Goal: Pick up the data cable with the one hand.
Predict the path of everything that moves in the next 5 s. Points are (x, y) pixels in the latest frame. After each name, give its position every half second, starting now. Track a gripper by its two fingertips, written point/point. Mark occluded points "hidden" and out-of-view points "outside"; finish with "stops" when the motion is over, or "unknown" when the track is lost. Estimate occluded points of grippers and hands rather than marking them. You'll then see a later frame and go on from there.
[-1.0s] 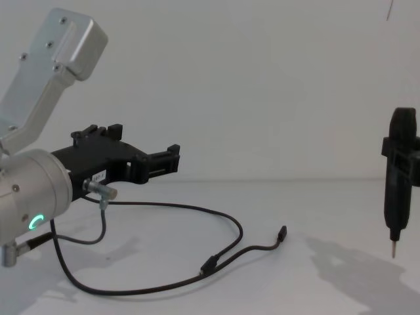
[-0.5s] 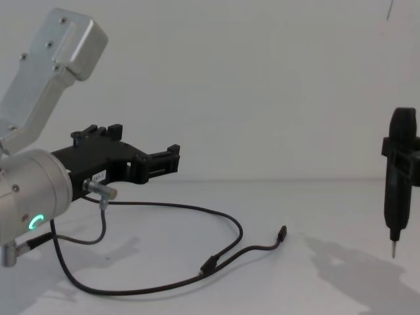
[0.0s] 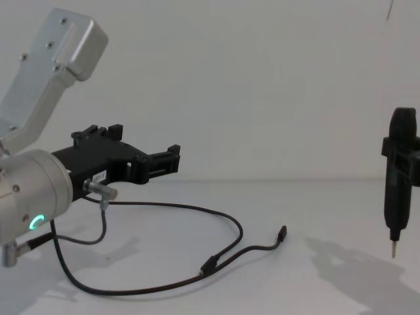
black data cable: (157, 249) (157, 249) (157, 249) (157, 249) (157, 249) (157, 249) (159, 250) (166, 250) (162, 249) (160, 243) (159, 238)
left gripper: (177, 158)/(118, 134) (197, 173)/(140, 149) (217, 208)/(162, 181) (236, 243)/(183, 212) (252, 266)/(202, 236) (261, 272)/(218, 248) (264, 268)/(243, 256) (259, 263)/(251, 258) (248, 256)/(240, 251) (238, 240)/(231, 235) (230, 225)/(223, 221)

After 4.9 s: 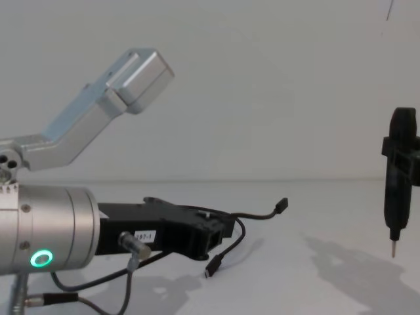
black data cable: (159, 238) (159, 235) (158, 232) stops
black test pen: (400, 173) (387, 155) (375, 137) (359, 122) (336, 112) (320, 107) (313, 114) (312, 118) (313, 120) (314, 120) (315, 114)
left gripper: (230, 226)/(223, 222) (231, 220)/(223, 215) (231, 213)/(224, 209) (232, 209)/(224, 205) stops
right gripper: (387, 146)/(407, 145) (376, 128)/(396, 128) (366, 111)/(385, 112) (352, 95)/(370, 97) (330, 85)/(348, 87) (314, 81)/(332, 83) (307, 89)/(324, 89) (306, 92)/(323, 93) (307, 95)/(324, 95) (308, 95)/(325, 96) (309, 88)/(326, 89)

